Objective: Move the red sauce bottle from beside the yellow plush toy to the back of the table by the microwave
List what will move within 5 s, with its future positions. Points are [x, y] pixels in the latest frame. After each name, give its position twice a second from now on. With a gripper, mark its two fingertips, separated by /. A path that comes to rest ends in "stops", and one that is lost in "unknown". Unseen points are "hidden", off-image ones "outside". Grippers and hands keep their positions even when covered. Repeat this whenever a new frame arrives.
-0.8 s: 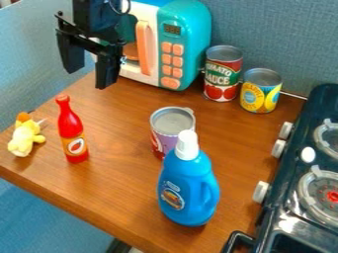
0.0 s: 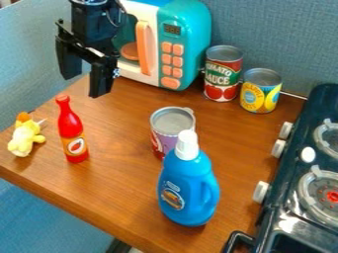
red sauce bottle: [72, 130] [72, 130] [72, 130] [72, 130] [74, 126] [87, 102] [97, 77] [92, 72] [86, 73] [84, 76] [82, 77]
black robot gripper: [73, 76]/[99, 95] [60, 84]/[85, 102] [53, 93]/[77, 111] [52, 101]/[69, 113] [54, 102]/[66, 109] [68, 79]/[79, 84] [78, 55]/[88, 59] [75, 51]/[84, 54] [71, 54]/[81, 58] [66, 57]/[80, 61] [59, 56]/[80, 61]

